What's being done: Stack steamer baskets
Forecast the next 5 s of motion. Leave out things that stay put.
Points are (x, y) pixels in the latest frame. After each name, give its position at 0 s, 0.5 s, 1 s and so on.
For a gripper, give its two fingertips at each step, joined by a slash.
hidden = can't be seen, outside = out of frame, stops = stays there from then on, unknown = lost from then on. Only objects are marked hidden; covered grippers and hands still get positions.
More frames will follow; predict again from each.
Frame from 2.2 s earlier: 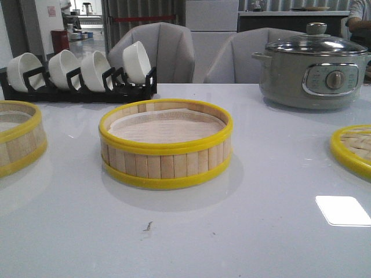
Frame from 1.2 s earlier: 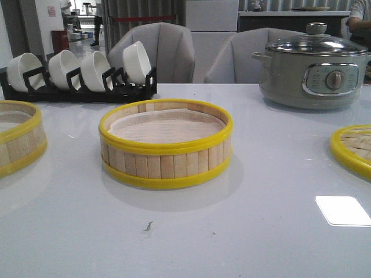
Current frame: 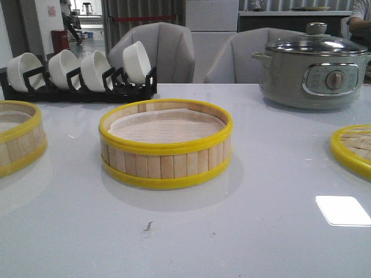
yellow-rimmed bamboo steamer basket: (16, 137) (16, 137) (16, 137) (16, 137) (16, 137) (16, 137) (16, 137) (16, 137) (16, 137) (16, 137) (25, 122)
robot's left gripper: outside outside outside outside outside outside outside outside (11, 110)/(46, 110) (30, 139)/(62, 139) (43, 148)/(52, 148)

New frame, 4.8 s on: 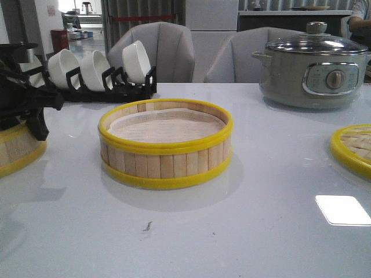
yellow-rimmed bamboo steamer basket: (16, 137) (39, 96) (128, 82) (161, 100) (163, 105) (161, 106) (159, 114) stops
robot's left gripper: (37, 148)/(55, 148) (80, 106)/(88, 106) (196, 68)/(205, 68) (233, 114)/(242, 115) (230, 116)/(238, 118) (227, 115)/(239, 118) (228, 93)/(253, 98) (226, 93)/(250, 98) (224, 95)/(248, 101) (220, 103)/(245, 109) (222, 112)/(240, 117)

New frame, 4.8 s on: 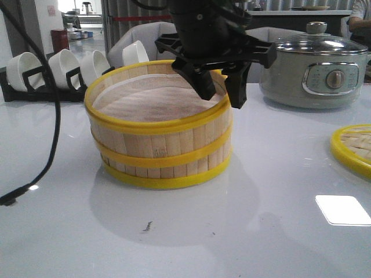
yellow-rimmed bamboo steamer basket: (159, 114) (159, 114) (161, 114) (163, 115) (164, 113) (164, 110) stops
robot's left gripper: (219, 111)/(243, 117) (227, 113)/(237, 116) (224, 112)/(238, 116) (235, 118)/(253, 123) (233, 127)/(251, 132) (233, 139)/(248, 145) (232, 131)/(241, 134) (232, 123)/(240, 126) (225, 121)/(233, 124) (223, 117)/(238, 123) (223, 99)/(246, 106)

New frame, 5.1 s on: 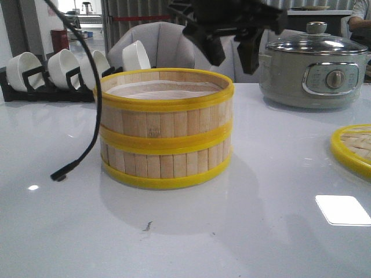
robot's left gripper: (227, 80)/(251, 86) (202, 35)/(208, 36) outside outside outside outside outside outside stops

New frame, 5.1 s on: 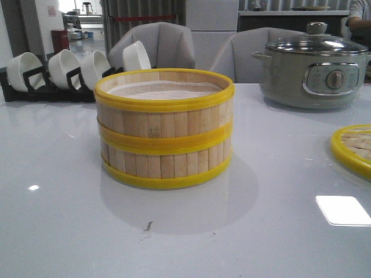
woven steamer lid with yellow rim: (357, 150) (357, 150) (357, 150) (357, 150) (357, 150) (356, 149) (356, 149) (355, 149) (354, 145) (343, 116) (304, 37)
robot's right gripper: outside outside outside outside outside outside outside outside outside outside (318, 2)/(336, 1)

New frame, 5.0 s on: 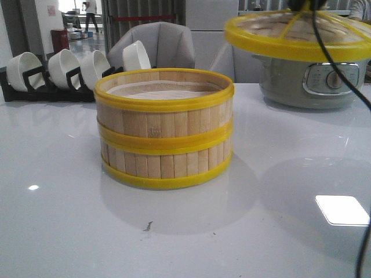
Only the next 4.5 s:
woven steamer lid with yellow rim: (303, 35) (185, 47) (177, 59) (171, 71) (164, 83) stops
robot's right gripper: outside (189, 12)/(204, 12) (172, 46)/(185, 45) (167, 45)/(180, 44) (166, 49)/(180, 48) (161, 48)/(183, 47) outside outside outside outside

